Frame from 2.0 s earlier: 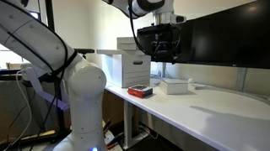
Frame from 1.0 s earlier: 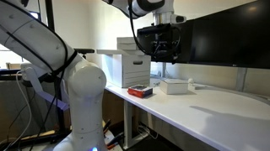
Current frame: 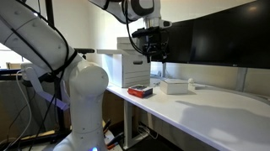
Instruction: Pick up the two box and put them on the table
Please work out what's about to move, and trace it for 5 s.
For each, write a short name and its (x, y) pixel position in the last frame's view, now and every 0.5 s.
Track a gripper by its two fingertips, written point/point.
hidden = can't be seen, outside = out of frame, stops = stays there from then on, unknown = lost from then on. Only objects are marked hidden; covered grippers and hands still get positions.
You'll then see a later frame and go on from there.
gripper: (163, 63)/(150, 63) (154, 65)/(144, 64) (142, 65)/(133, 64) (137, 69)/(128, 68) (136, 60)/(127, 60) (134, 49)/(125, 50) (133, 41)/(124, 43) (130, 30)/(120, 34) (132, 29)/(122, 31) (127, 37)/(117, 37) (130, 34)/(120, 33)

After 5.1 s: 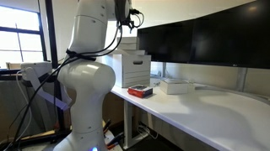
gripper: (130, 34)/(121, 33) (130, 35)/(122, 33) (131, 35)/(123, 33) (130, 35)/(123, 33) (128, 35)/(122, 33) (126, 37)/(121, 35) (126, 39)/(121, 37) stops

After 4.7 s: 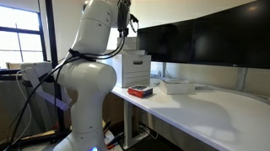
small white box: (128, 40) (128, 40) (129, 40) (135, 40) (142, 39) (149, 39) (150, 38) (151, 37) (154, 35) (157, 33) (158, 37)
small white box: (128, 47) (128, 47) (128, 47) (129, 47) (134, 47) (140, 47) stops
gripper: (126, 40)/(121, 38) (126, 41)/(121, 39) (126, 42)/(122, 40) (131, 42)/(126, 40) (140, 41)/(134, 40) (146, 41)/(140, 40) (148, 41)/(141, 39) (149, 38)/(142, 38) (154, 37)/(145, 37) (157, 36)/(147, 35) (160, 39)/(149, 38)

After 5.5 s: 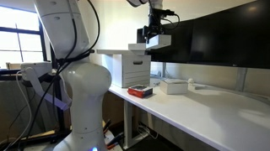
small white box: (159, 42) (158, 44) (161, 51) (168, 58) (180, 71) (193, 87) (201, 99) (205, 109) stops
gripper: (159, 45)/(148, 44) (158, 47)/(148, 46) (160, 53)/(149, 52) (168, 61)/(156, 59) (181, 70)/(167, 69) (196, 83)/(181, 82) (210, 96)/(193, 94) (209, 98)/(190, 96) (204, 88)/(187, 87) (191, 68)/(175, 67) (172, 59)/(159, 55)

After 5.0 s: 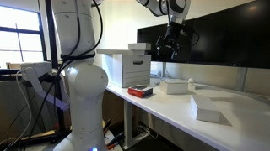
gripper: (172, 59)/(159, 55) (170, 48)/(158, 44) (166, 41)/(155, 39) (160, 41)/(151, 39) (151, 41)/(144, 40) (146, 41)/(140, 39) (143, 43)/(138, 42) (141, 44)/(136, 43) (140, 45)/(136, 44) stops

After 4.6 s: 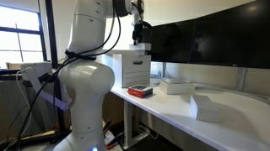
small white box: (140, 47) (140, 47) (140, 47) (143, 45) (150, 42) (163, 37) (178, 40) (192, 47) (197, 60) (203, 72) (207, 83)
gripper: (140, 46)/(135, 45) (139, 47)/(136, 46) (139, 47)/(135, 46) (143, 46)/(138, 44) (151, 42)/(145, 41) (164, 37)/(155, 35) (180, 40)/(169, 38) (197, 48)/(183, 47) (200, 60)/(185, 60) (206, 71)/(190, 70) (216, 81)/(197, 79)

